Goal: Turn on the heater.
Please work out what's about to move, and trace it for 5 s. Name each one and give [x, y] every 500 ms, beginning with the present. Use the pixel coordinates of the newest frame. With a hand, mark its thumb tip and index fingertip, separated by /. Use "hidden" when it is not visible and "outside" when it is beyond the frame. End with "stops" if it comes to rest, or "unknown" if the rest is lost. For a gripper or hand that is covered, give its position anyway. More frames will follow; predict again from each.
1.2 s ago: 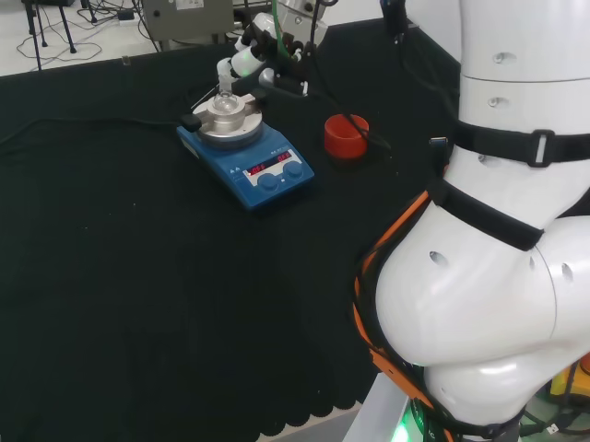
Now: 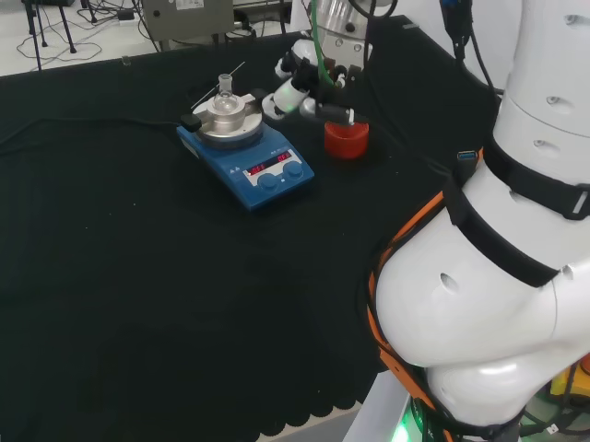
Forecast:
five-fingered robot hand: [270, 110]/[280, 73] [281, 131]/[284, 92] [292, 141]/[285, 106] [304, 145]/[285, 118] [308, 157]/[287, 133] [307, 166]/[281, 146] [304, 172]/[277, 155] [301, 176]/[273, 163] [298, 181]/[270, 171] [297, 184]/[270, 175] [296, 186]/[270, 178]

